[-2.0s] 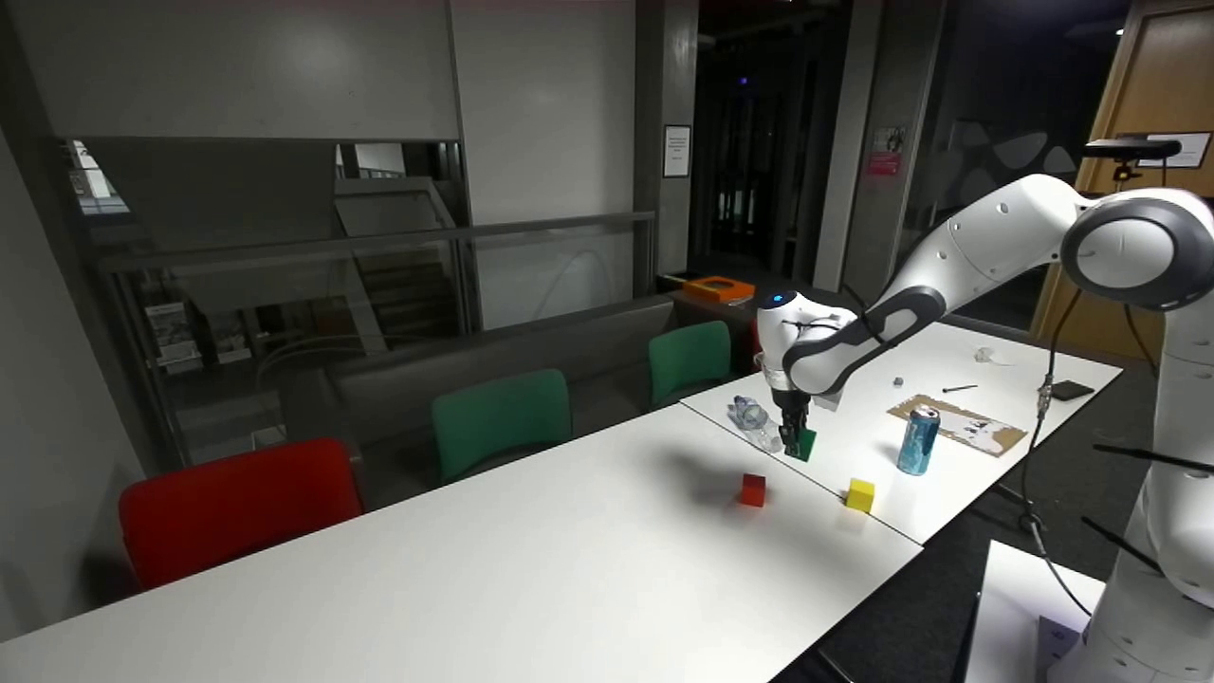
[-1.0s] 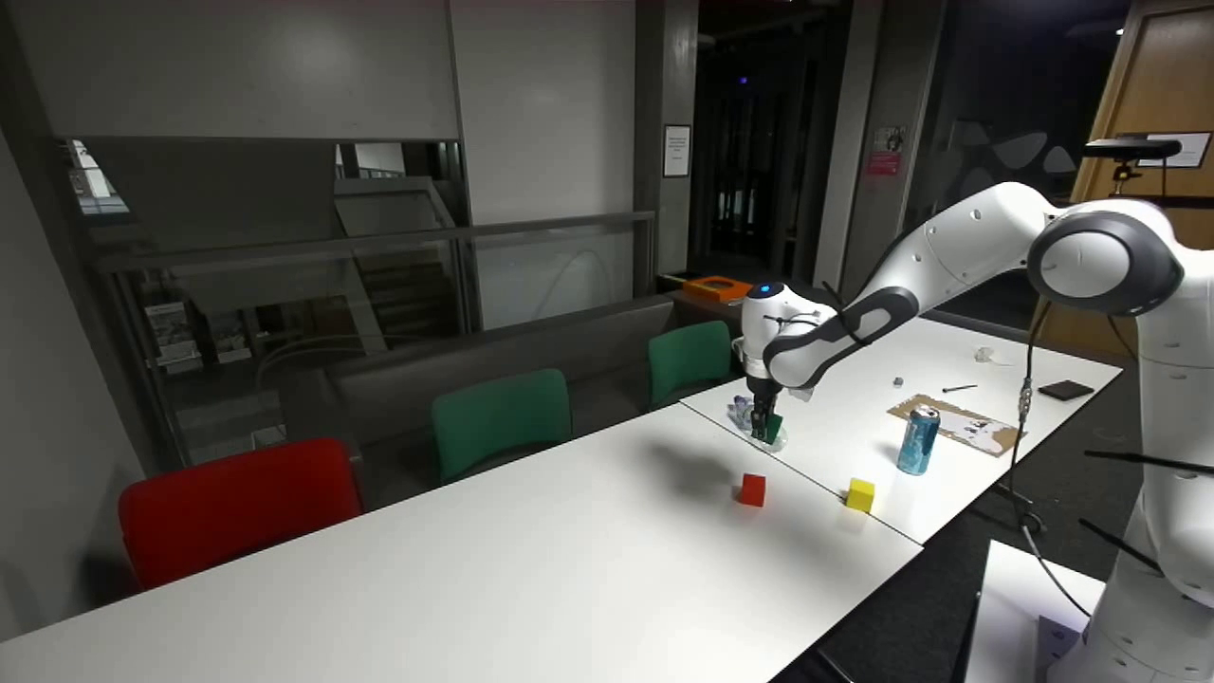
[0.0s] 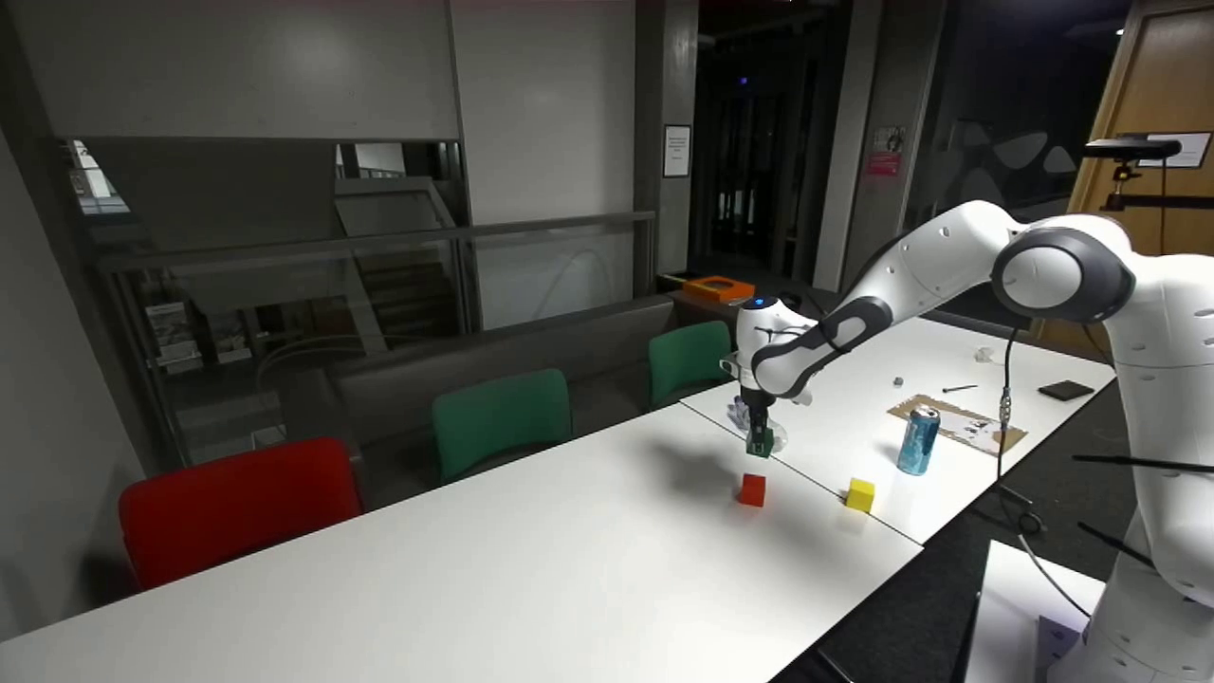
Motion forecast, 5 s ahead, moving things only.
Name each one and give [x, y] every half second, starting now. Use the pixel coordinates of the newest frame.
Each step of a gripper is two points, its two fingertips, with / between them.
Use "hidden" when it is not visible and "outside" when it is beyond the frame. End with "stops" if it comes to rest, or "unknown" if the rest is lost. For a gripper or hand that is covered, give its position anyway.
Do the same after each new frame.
green cube: [759, 442] [757, 446] [757, 452] [756, 458] [755, 465] stops
gripper: [758, 436]/[758, 450] [755, 440]/[758, 455] [754, 445]/[756, 460] [752, 453]/[754, 468] [753, 457]/[755, 472] stops

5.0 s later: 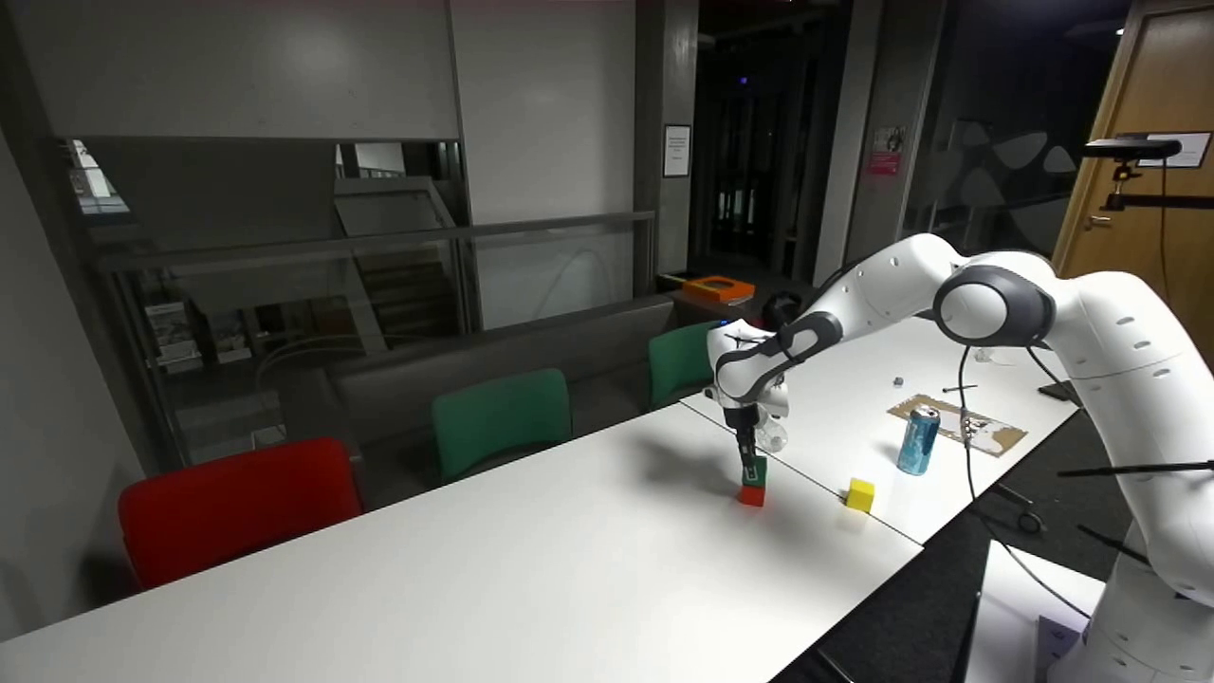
gripper: [754, 466]/[754, 478] [755, 467]/[754, 479] [754, 467]/[753, 479] [754, 467]/[753, 479] [754, 461]/[753, 480] [757, 457]/[755, 477] [781, 430]/[776, 448] [805, 420]/[798, 437] [787, 425]/[780, 443] [765, 434]/[761, 455] [759, 440]/[758, 464]

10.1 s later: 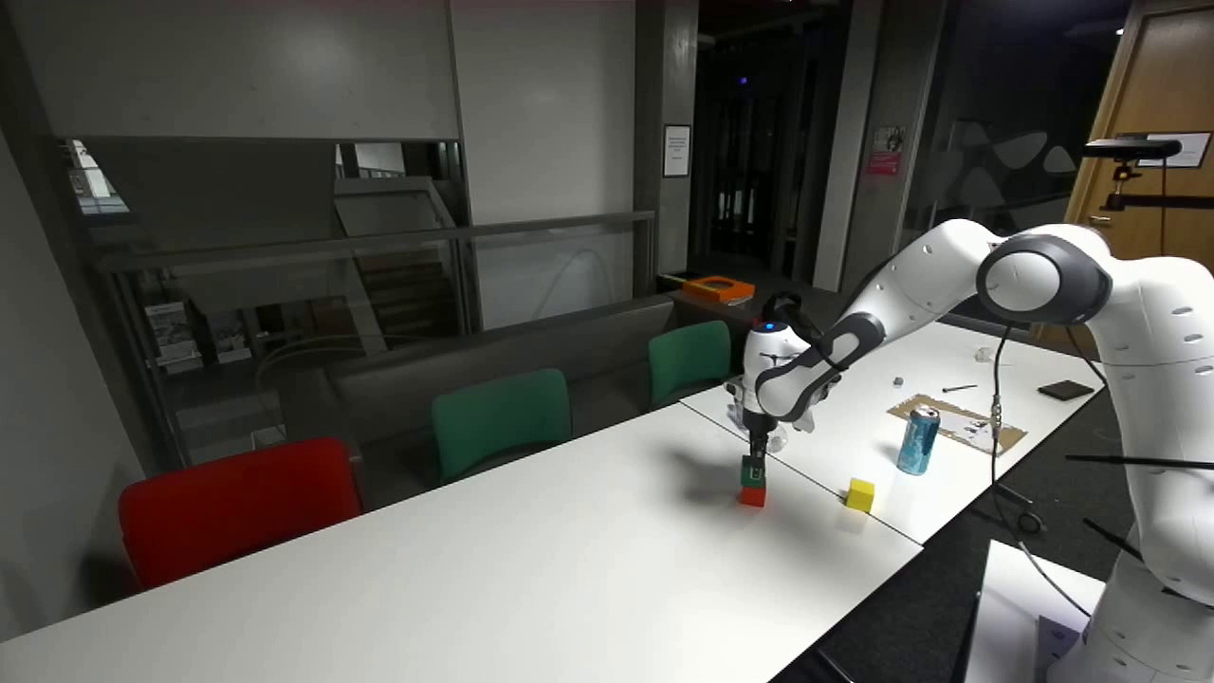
gripper: [755, 462]/[755, 476] [755, 462]/[755, 476] [753, 462]/[754, 477] [752, 461]/[752, 475] [752, 461]/[752, 475] [755, 463]/[754, 477] [756, 464]/[754, 477] [761, 469]/[758, 482] [767, 472]/[763, 486] [775, 481]/[771, 501] [783, 489]/[778, 513]

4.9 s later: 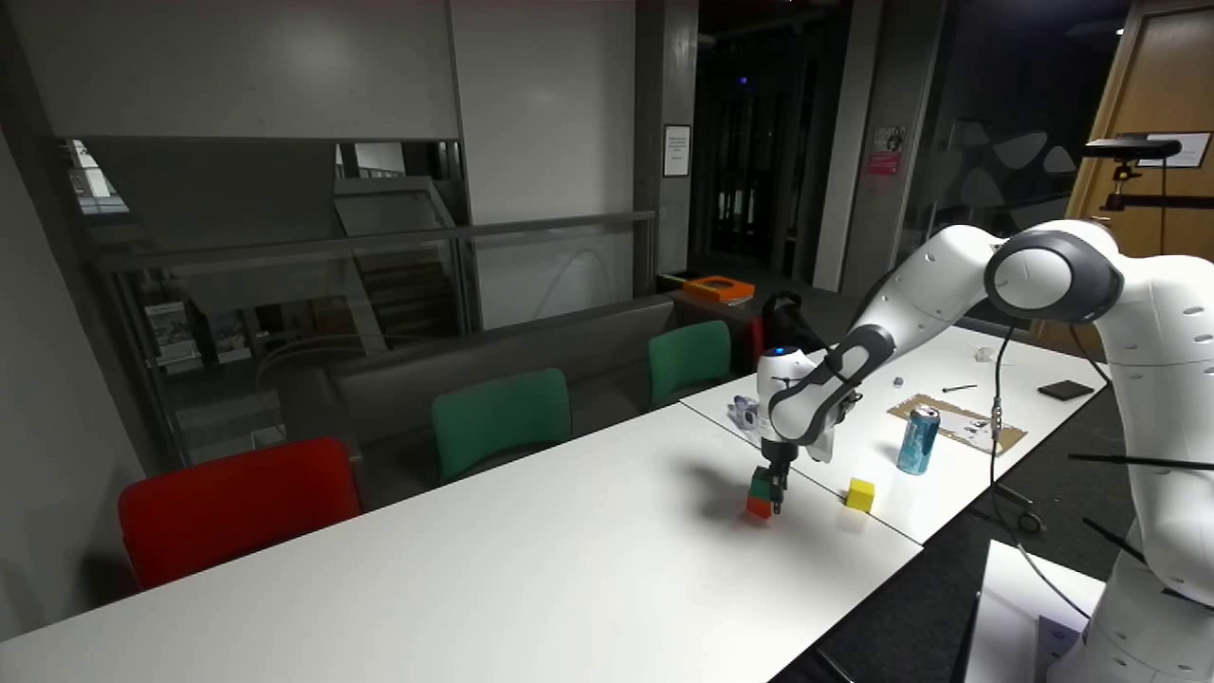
gripper: [782, 489]/[777, 513] [793, 486]/[785, 510] [833, 486]/[821, 509] [864, 471]/[852, 497] [861, 468]/[858, 499] [852, 475]/[852, 506] [853, 481]/[853, 512] [850, 483]/[850, 503] [855, 482]/[853, 500] [849, 478]/[850, 498] [820, 496]/[826, 516]

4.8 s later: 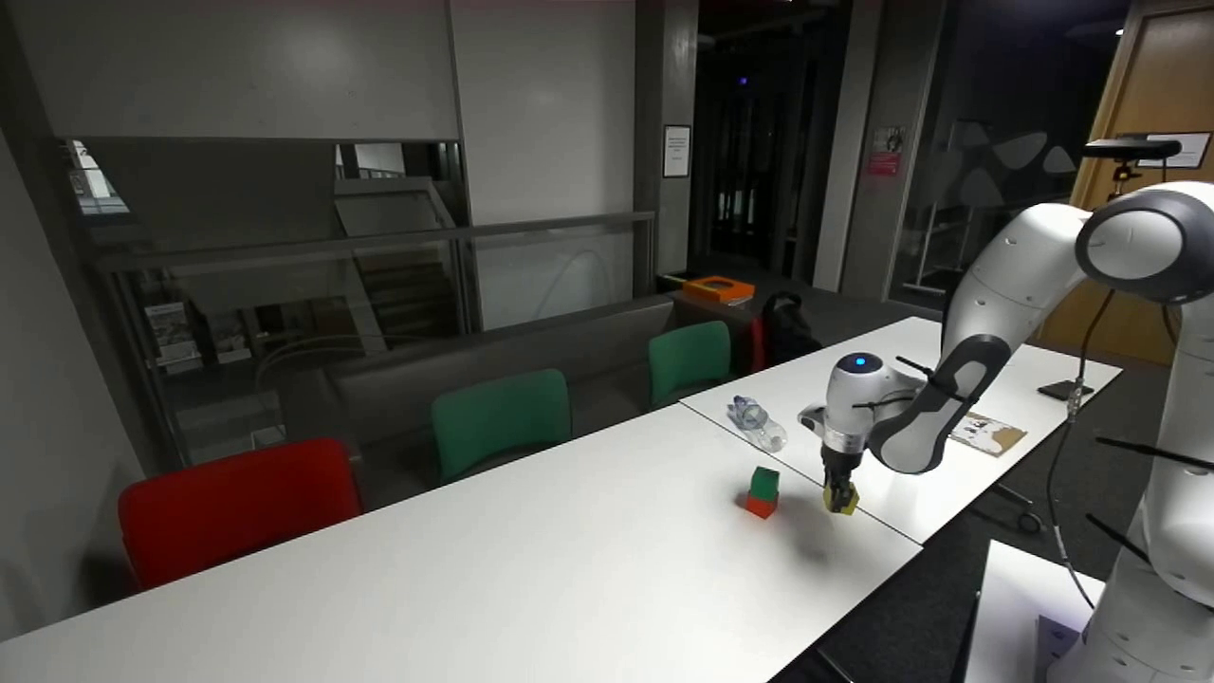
yellow cube: [840, 497] [835, 501] [828, 501] [809, 476] [794, 456] [779, 449] [764, 456] stops
gripper: [829, 489]/[834, 509] [819, 495]/[825, 515] [817, 494]/[823, 515] [797, 466]/[801, 486] [782, 447]/[788, 466] [765, 442]/[773, 460] [751, 451]/[760, 468] stops

